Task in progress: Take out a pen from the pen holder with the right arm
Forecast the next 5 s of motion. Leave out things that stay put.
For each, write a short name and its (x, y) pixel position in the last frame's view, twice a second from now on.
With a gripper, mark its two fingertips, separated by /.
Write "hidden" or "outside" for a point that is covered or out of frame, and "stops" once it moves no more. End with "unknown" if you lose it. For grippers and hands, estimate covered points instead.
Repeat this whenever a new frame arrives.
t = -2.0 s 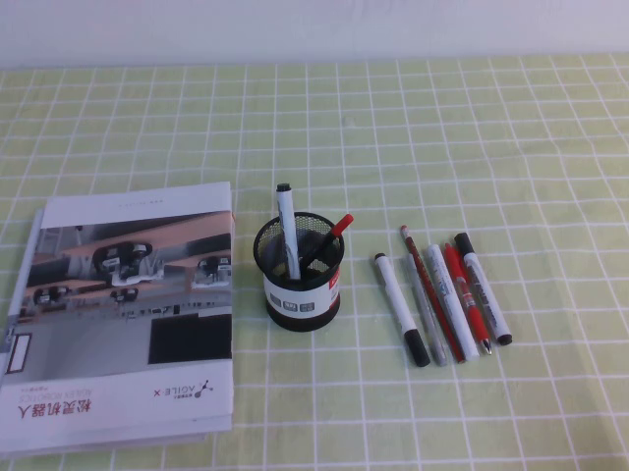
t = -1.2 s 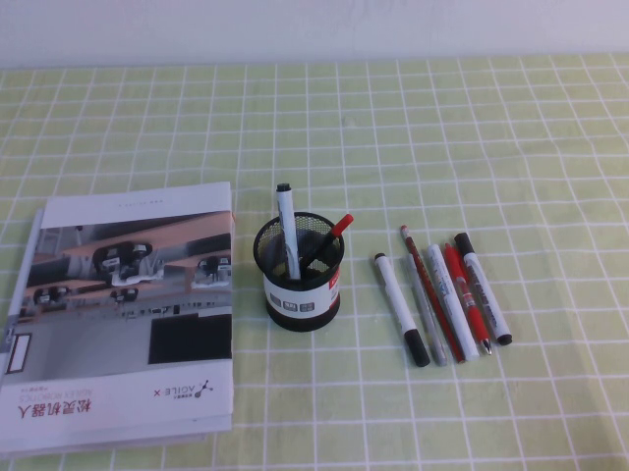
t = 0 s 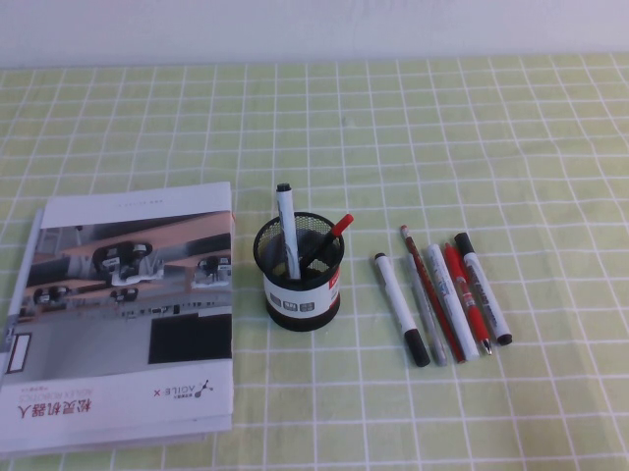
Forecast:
white marker with black cap: (291, 246) (291, 246) (291, 246) (291, 246) (291, 246) (291, 246) (291, 246) (291, 246) (291, 250) (291, 237) (321, 190)
black pen with red cap: (316, 253) (316, 253) (316, 253) hidden (316, 253) (316, 253) (316, 253) (316, 253) (316, 253) (315, 256) (313, 268)
black robot gripper: outside outside (469, 316)/(466, 265) (337, 282)/(333, 237) (253, 242)/(260, 198) (244, 228)/(257, 188) (239, 226)/(255, 189) (235, 234)/(253, 197) (235, 234)/(259, 196) (235, 218)/(258, 178) (264, 149)/(285, 103)

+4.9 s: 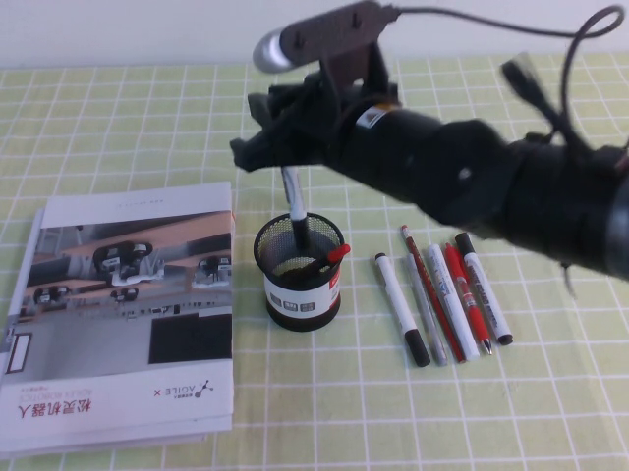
white marker with black cap: (292, 186) (435, 204) (472, 265) (508, 277) (511, 279) (505, 283) (499, 287) stops
black robot gripper: (236, 154)/(254, 106) (378, 130)/(411, 90) (407, 183)/(438, 181) (446, 196)/(477, 206) (452, 201)/(482, 211) (448, 207)/(476, 217) (443, 213)/(470, 223) (483, 191)/(510, 202) outside outside outside

